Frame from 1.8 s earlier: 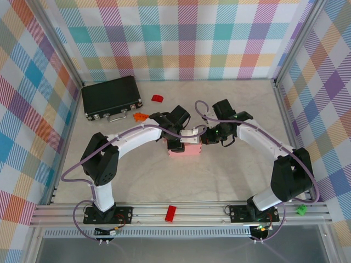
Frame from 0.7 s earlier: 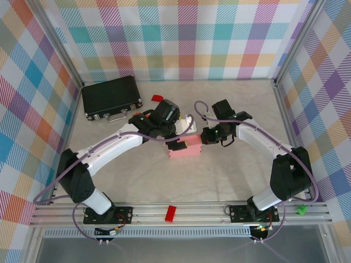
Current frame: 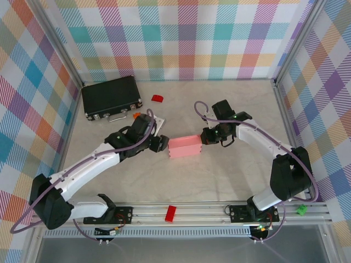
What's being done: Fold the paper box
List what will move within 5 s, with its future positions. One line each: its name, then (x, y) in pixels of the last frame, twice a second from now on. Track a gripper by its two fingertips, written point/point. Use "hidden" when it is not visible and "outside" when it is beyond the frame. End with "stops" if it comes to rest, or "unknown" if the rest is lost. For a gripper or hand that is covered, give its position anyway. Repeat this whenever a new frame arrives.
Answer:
robot's left gripper: (154, 134)/(165, 139) (158, 141)/(165, 144) (162, 143)/(165, 145) (165, 144)/(167, 145) stops

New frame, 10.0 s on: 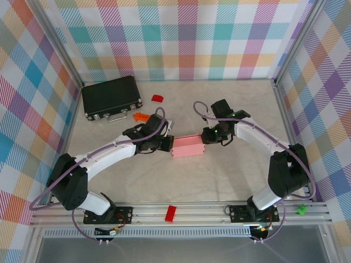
robot's left gripper: (171, 144)/(171, 144) (172, 145)/(172, 145) (172, 145)/(172, 145) (172, 145)/(172, 145) (172, 145)/(172, 145) (170, 146)/(172, 147) (164, 147)/(172, 150) (167, 143)/(177, 144) (170, 148)/(178, 149) (167, 145)/(178, 147) (170, 148)/(178, 149)

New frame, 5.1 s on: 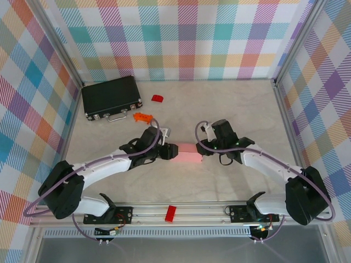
pink paper box: (186, 153) (185, 156) (185, 157) (186, 157) (185, 156) (184, 155) (185, 148) (189, 134) stops
robot's left gripper: (169, 149)/(177, 150) (168, 153)/(175, 155) (169, 153)/(175, 155) (169, 154)/(175, 155) (169, 154)/(175, 155) (168, 154)/(174, 156) (159, 156)/(169, 159) (149, 152)/(160, 154) (146, 152)/(159, 154) (119, 142)/(139, 141) (103, 130)/(123, 128)
robot's right gripper: (198, 147)/(203, 145) (196, 152)/(202, 150) (199, 155)/(207, 152) (192, 156)/(201, 145) (190, 163)/(194, 149) (190, 158)/(191, 149) (189, 152)/(191, 145) (193, 133)/(196, 126) (192, 149)/(197, 136) (200, 134)/(212, 124) (234, 127)/(250, 126)

